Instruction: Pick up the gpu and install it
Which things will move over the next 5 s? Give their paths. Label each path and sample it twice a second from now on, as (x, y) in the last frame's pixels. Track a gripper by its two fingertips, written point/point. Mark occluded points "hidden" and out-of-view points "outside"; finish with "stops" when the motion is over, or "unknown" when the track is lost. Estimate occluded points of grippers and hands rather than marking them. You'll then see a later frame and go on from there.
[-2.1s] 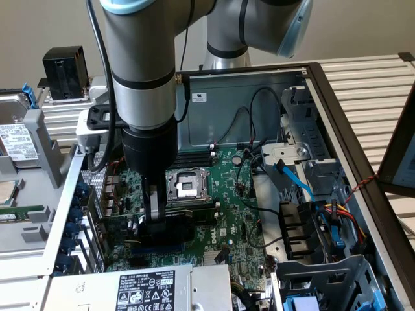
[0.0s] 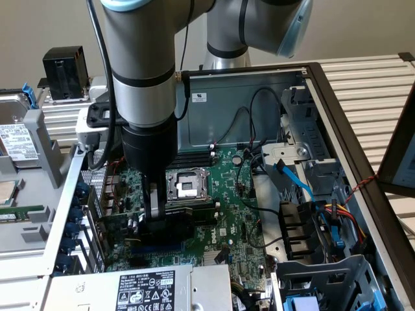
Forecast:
graphics card with black cooler: (149, 227) (150, 224) (151, 220) (154, 215) (157, 211) (156, 210) (156, 210) (155, 211) (154, 212) stops
gripper: (169, 238)/(169, 247) (170, 235)/(170, 245) (172, 232)/(172, 241) (175, 224)/(175, 233) (178, 220)/(178, 229) (179, 220)/(178, 229) (178, 220)/(177, 229) (177, 221)/(177, 230) (176, 223)/(176, 232) stops

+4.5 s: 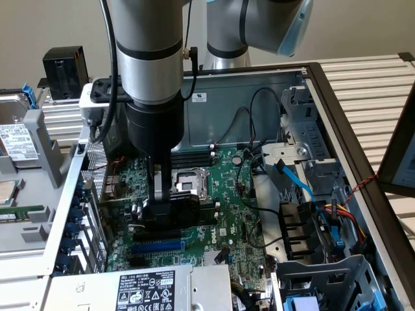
gripper: (175, 223)/(174, 232) (174, 222)/(173, 231) (172, 224)/(171, 233) (172, 225)/(171, 234) (172, 226)/(171, 235) (172, 227)/(171, 236) (172, 228)/(171, 237) (172, 228)/(171, 237) (172, 230)/(171, 239) stops

